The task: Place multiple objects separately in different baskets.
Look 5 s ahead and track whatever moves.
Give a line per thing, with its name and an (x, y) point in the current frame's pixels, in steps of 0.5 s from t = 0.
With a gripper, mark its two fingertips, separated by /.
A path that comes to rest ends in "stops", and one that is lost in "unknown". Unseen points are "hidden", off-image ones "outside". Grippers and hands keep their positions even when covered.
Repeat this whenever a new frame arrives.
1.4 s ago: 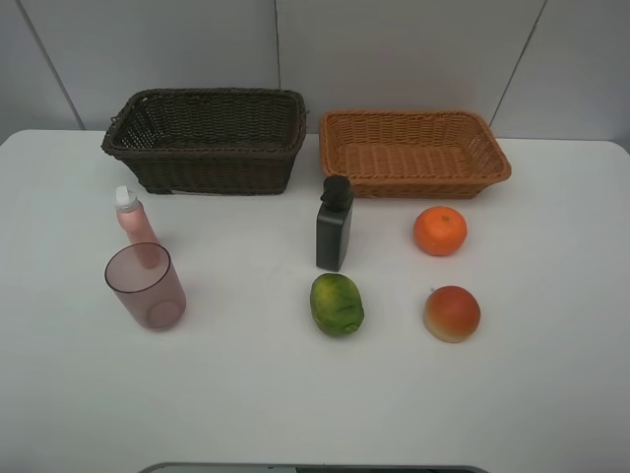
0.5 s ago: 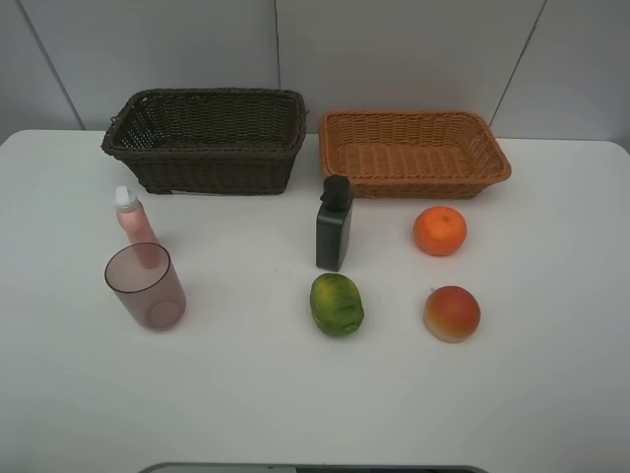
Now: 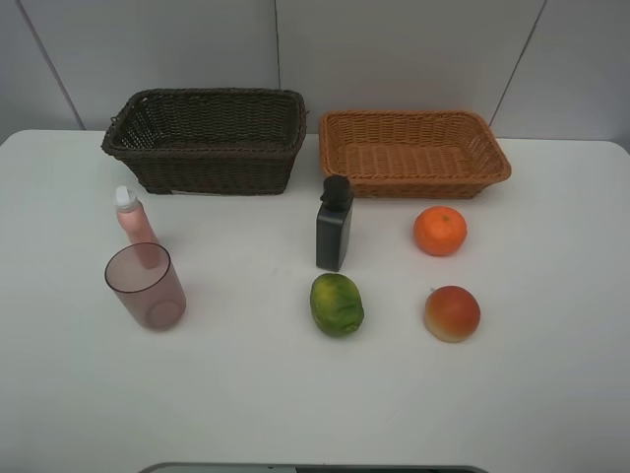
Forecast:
black robot gripper: outside outside outside outside (525, 229)/(610, 235) (498, 247)/(581, 251) (461, 272)/(540, 272) (423, 297)/(499, 294) (412, 312)/(487, 308) (408, 325)/(482, 319) (419, 329)/(471, 321)

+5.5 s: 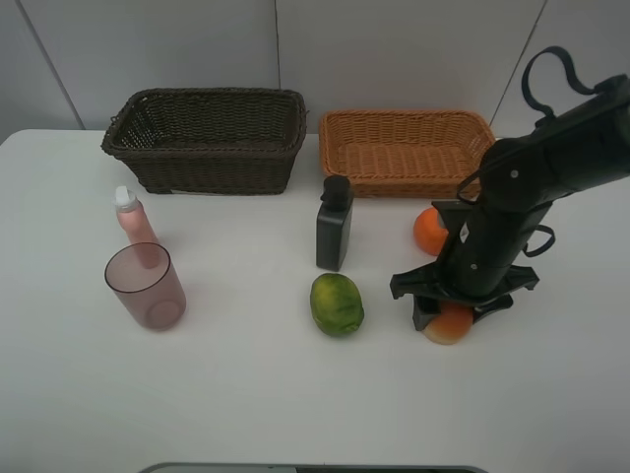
red-yellow peach: (447, 316) (447, 272) (449, 160) (425, 122) (419, 136) (412, 143) (415, 150) stops
black robot gripper: (419, 329)/(471, 321) (419, 286)/(473, 275) (423, 172)/(476, 160) (403, 133)/(447, 123) (398, 147)/(439, 138) (390, 148)/(445, 139) (405, 141)/(471, 135) (408, 170)/(474, 164) (408, 205)/(472, 200) (408, 231)/(471, 226) (410, 231)/(473, 226)

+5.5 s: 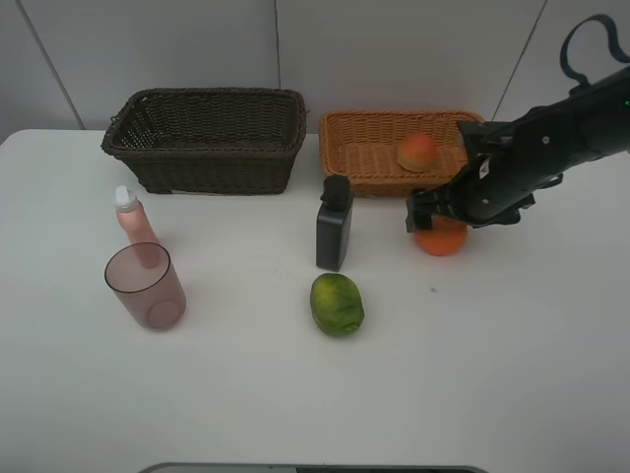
orange: (440, 231) (440, 231) (440, 231) (444, 229) (462, 215) (475, 173) (474, 139) (463, 140) (459, 148) (454, 151) (452, 151)
black robot gripper: (412, 232)/(474, 226) (408, 242)/(466, 234) (410, 242)/(465, 235) (418, 241)/(467, 234) (433, 228)/(487, 218) (441, 186)/(501, 172) (443, 150)/(501, 138) (436, 149)/(487, 139) (426, 153)/(484, 143) (423, 149)/(488, 138) (406, 177)/(474, 160)

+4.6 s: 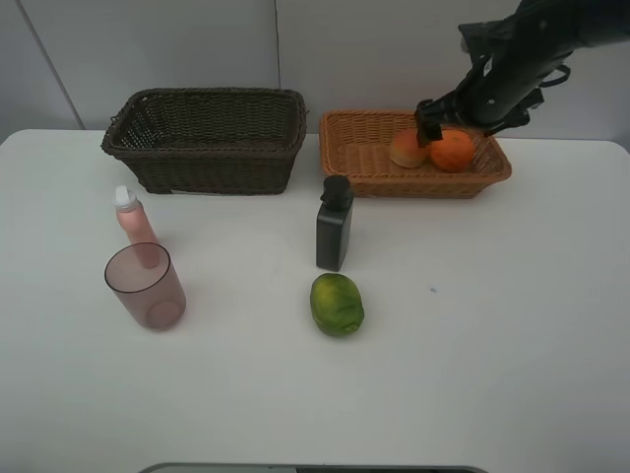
green mango: (337, 305) (337, 305) (337, 305) (337, 305) (337, 305) (337, 305) (337, 305) (335, 304) (332, 304) (343, 289) (389, 239)
black robot gripper: (423, 146)/(489, 135) (399, 189)/(467, 170) (351, 266)/(425, 236) (324, 295)/(391, 266) (312, 323)/(375, 293) (308, 336)/(370, 303) (305, 345)/(367, 309) (306, 347)/(363, 311) (311, 341)/(358, 311) (325, 320)/(368, 296) (364, 261)/(416, 242)

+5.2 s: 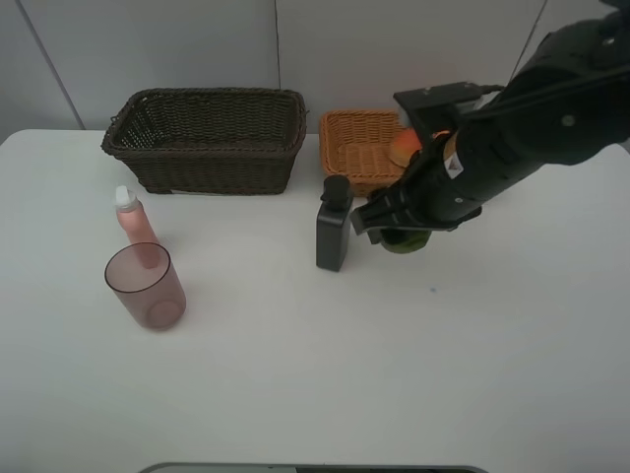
green mango: (404, 223) (424, 112) (385, 114) (371, 136) (368, 148) (363, 152) (362, 153) (362, 153) (362, 153) hidden hidden
black robot gripper: (377, 242)/(431, 225) (400, 124)/(449, 112) (365, 124)/(406, 115) (353, 142)/(394, 133) (352, 141)/(401, 133) (354, 130)/(411, 122) (346, 154)/(411, 137) (326, 169)/(400, 164) (312, 175)/(390, 182) (305, 200)/(381, 205) (314, 221)/(369, 224)

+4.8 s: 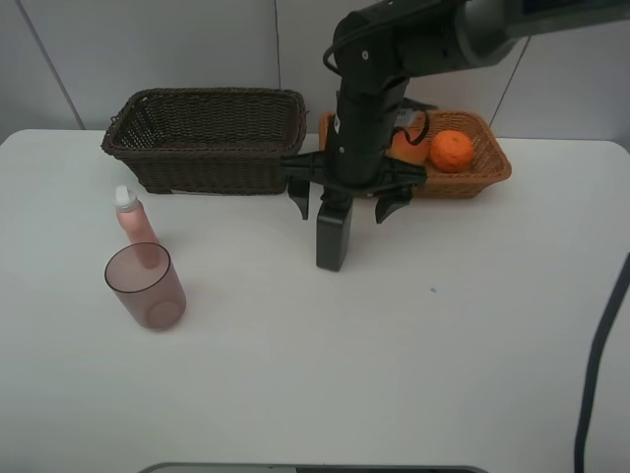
black bottle: (335, 224) (341, 225) (342, 225) (320, 171) (284, 99) (250, 63) (249, 97) (250, 114) (248, 121) (242, 122) (234, 122)
black robot gripper: (305, 219)/(379, 223) (324, 223)/(359, 225) (325, 224)/(358, 225) (304, 165)/(338, 162) (265, 93)/(304, 86) (231, 63)/(269, 56) (233, 101)/(267, 94) (234, 120)/(268, 112) (232, 126)/(268, 118) (247, 114)/(296, 106) (273, 97)/(337, 88)

